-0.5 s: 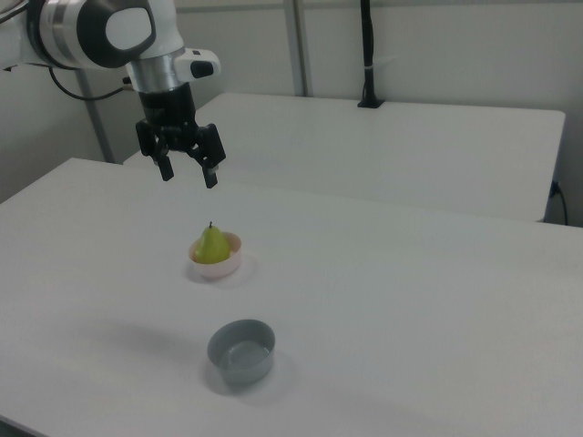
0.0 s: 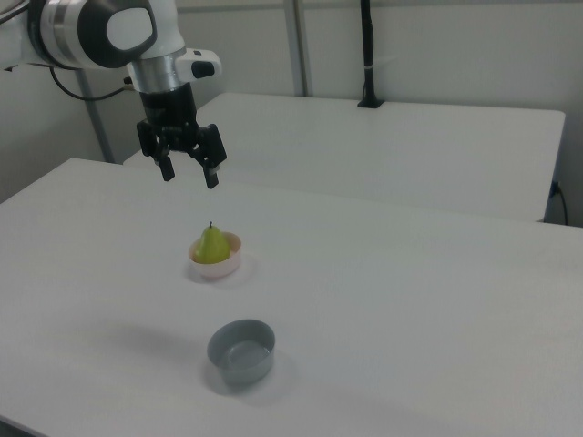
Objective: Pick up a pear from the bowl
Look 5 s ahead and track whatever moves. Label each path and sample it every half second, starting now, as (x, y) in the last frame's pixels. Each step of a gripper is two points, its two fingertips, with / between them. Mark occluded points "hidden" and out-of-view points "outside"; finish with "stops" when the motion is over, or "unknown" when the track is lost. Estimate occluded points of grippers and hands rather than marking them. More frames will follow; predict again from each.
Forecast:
green pear: (211, 247) (211, 247) (211, 247) (211, 247) (211, 247) (211, 247) (211, 247) (211, 247) (210, 241) (209, 232) (234, 229)
gripper: (213, 186)/(173, 179) (218, 187)/(176, 182) (216, 200)/(176, 198) (220, 227)/(182, 226) (227, 237)/(191, 235) (226, 245)/(191, 243) (228, 247)/(195, 244) (226, 248)/(198, 246) (226, 248)/(200, 246) (223, 238)/(198, 236) (225, 218)/(199, 216)

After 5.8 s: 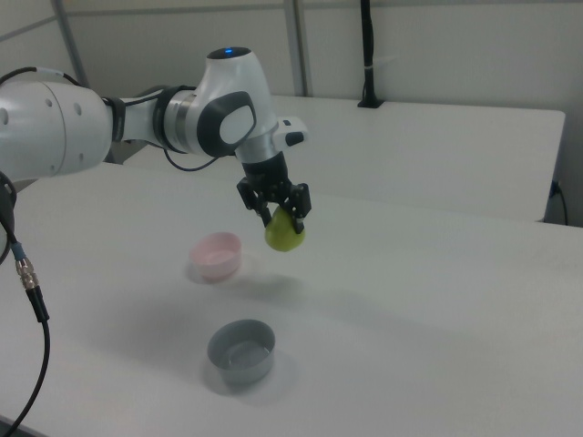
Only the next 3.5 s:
green pear: (284, 229) (295, 245) (303, 257) (309, 264) (313, 267) stops
gripper: (298, 231)/(270, 227) (309, 251)/(281, 247) (321, 260)/(294, 255) (326, 266)/(299, 262) (328, 265)/(296, 260) (330, 251)/(293, 246) (303, 223)/(265, 219) (244, 191)/(205, 188)

